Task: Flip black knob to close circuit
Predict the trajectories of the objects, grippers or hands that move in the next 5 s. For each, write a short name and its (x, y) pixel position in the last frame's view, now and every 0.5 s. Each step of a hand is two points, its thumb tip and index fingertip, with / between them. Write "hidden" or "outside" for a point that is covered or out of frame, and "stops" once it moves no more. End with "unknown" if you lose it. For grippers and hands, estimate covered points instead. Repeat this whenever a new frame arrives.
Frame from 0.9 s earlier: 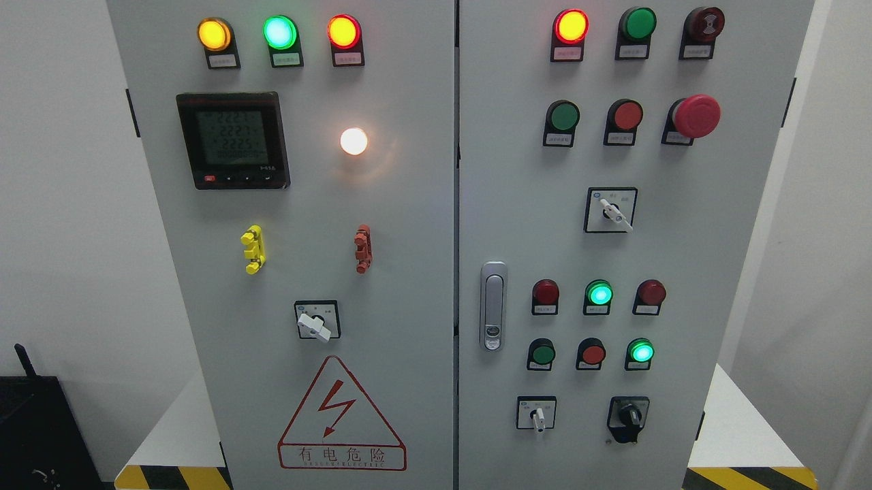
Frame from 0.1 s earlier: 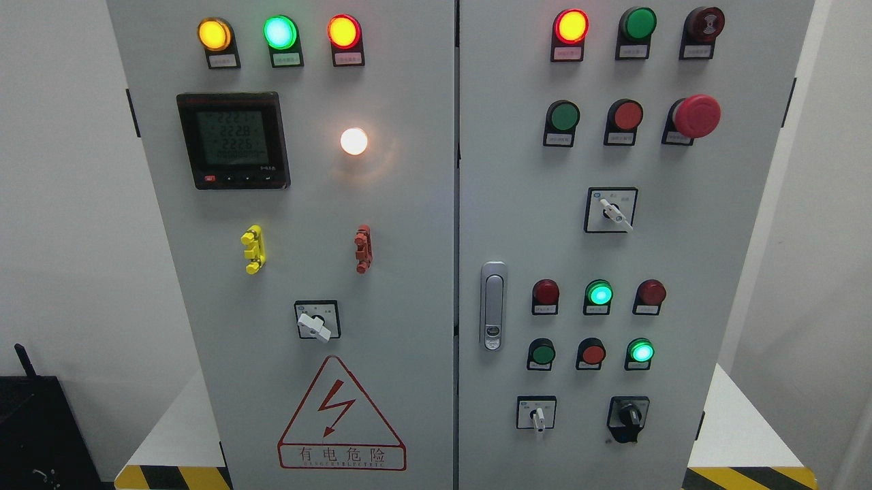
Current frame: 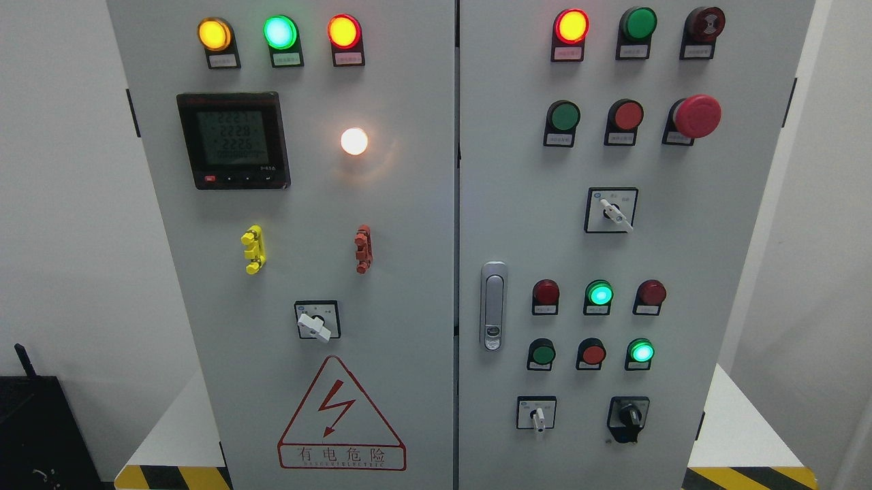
right robot hand: outside outside outside outside outside outside (657, 489)/(700, 480) (628, 489)/(679, 477) (611, 476)/(665, 464) (614, 455)/(667, 445) (621, 446)/(674, 438)

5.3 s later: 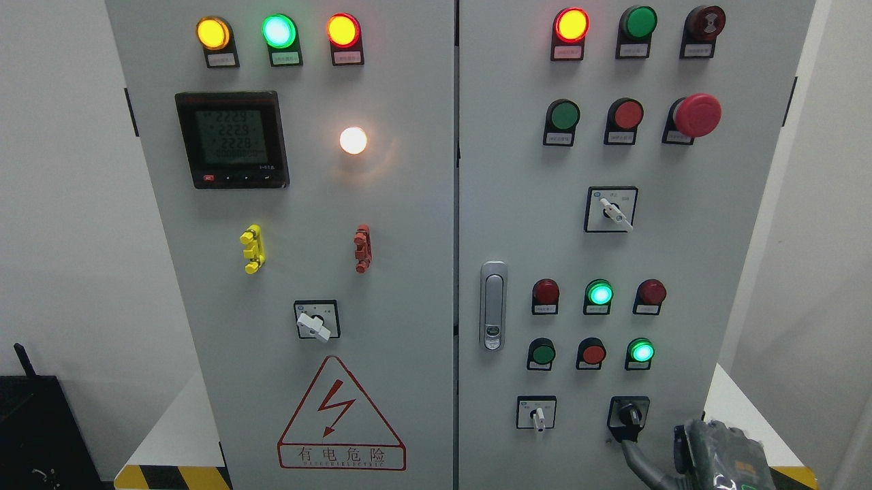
right robot hand: (625, 440)/(679, 434) (619, 438)/(673, 432) (613, 437)/(668, 430) (615, 437)/(668, 429) (623, 437)/(677, 430) (629, 436)/(685, 429) (634, 435)/(689, 428) (633, 441)/(687, 436) (622, 461)/(671, 457) (604, 488)/(649, 486) outside

